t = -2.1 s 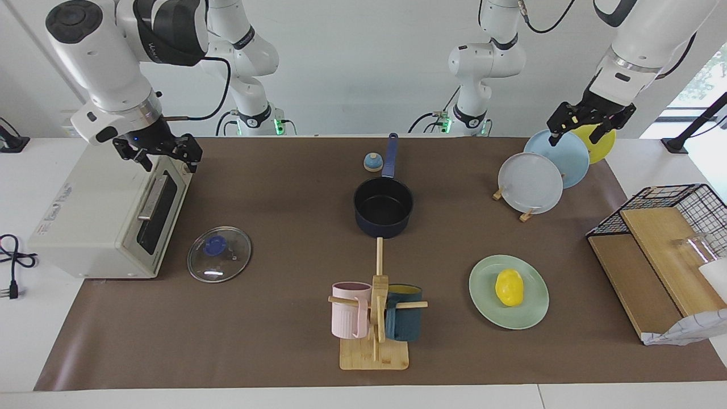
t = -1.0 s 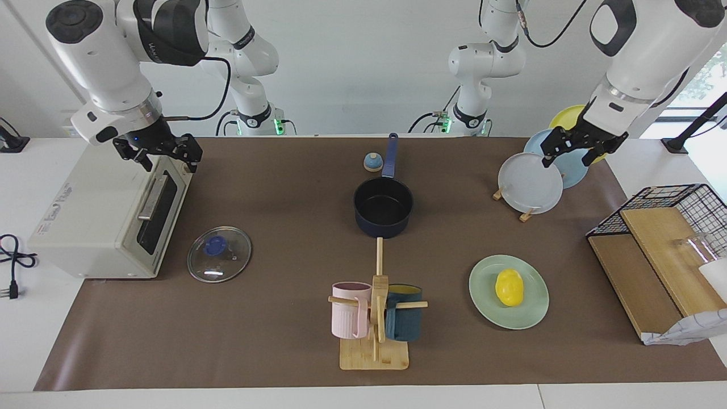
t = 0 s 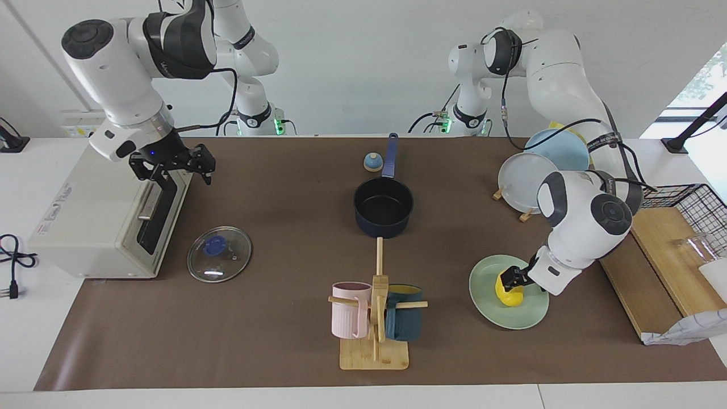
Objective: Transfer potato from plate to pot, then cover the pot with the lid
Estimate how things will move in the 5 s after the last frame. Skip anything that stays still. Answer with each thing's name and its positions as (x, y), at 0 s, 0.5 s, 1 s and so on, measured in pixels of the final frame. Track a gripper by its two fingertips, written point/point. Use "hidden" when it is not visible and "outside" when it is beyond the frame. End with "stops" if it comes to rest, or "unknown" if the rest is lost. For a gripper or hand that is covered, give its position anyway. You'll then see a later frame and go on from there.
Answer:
yellow potato: (509, 287) (509, 287) (511, 279) (510, 269) (470, 188) (412, 186) (387, 197) stops
glass lid with blue knob: (219, 253) (219, 253) (219, 253) (219, 253) (219, 253) (220, 251) (241, 239) (281, 220) (304, 211) (314, 208) (323, 208)
robot's left gripper: (509, 288)/(542, 287) (500, 289)/(533, 288) (502, 291)/(523, 291) (500, 270)/(522, 270) (463, 183)/(487, 182) (392, 188)/(412, 187) (374, 203)/(393, 203) (375, 206)/(393, 206) (371, 204)/(390, 205) (370, 203)/(391, 204) (378, 198)/(408, 198)
robot's right gripper: (167, 188)/(207, 183) (194, 231)/(230, 224) (205, 248)/(238, 238) (197, 253)/(230, 244) (200, 252)/(229, 243) (205, 249)/(227, 241) (222, 238)/(244, 230) (268, 214)/(292, 208) (297, 202)/(321, 198) stops

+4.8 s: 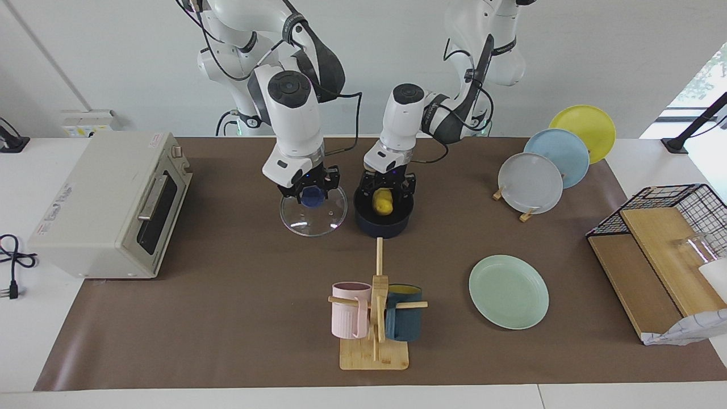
glass lid with blue knob: (314, 208) (335, 209) (375, 197) (385, 198) stops
robot's left gripper: (369, 201)/(398, 202) (413, 192)/(447, 191) (514, 163)/(552, 164) (542, 152)/(580, 153) (549, 138)/(589, 139) (549, 145)/(588, 145) stops
robot's right gripper: (300, 201)/(324, 197) (324, 203)/(347, 199) (367, 189)/(389, 186) (375, 190)/(396, 189) (375, 190)/(397, 189) (374, 192)/(395, 190) (375, 193)/(396, 191) (375, 193)/(396, 192) (363, 196)/(395, 194) (323, 202)/(358, 199) (226, 200)/(267, 194)

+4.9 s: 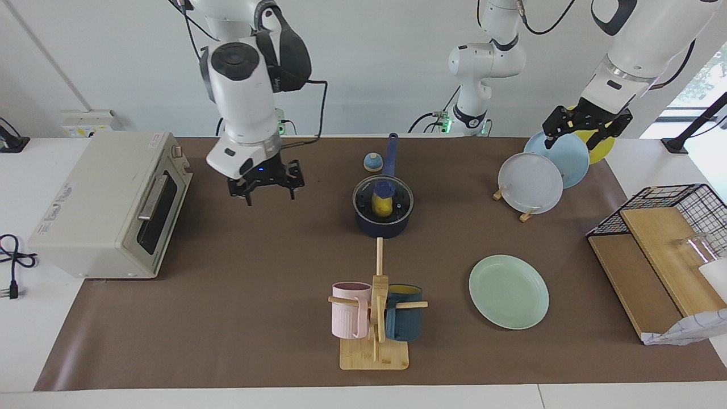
robot's right gripper: (253, 203)/(292, 198) (179, 185)/(222, 183) (173, 173)/(215, 172) (168, 168)/(209, 168) (162, 174)/(203, 174) (158, 174)/(198, 174) stops

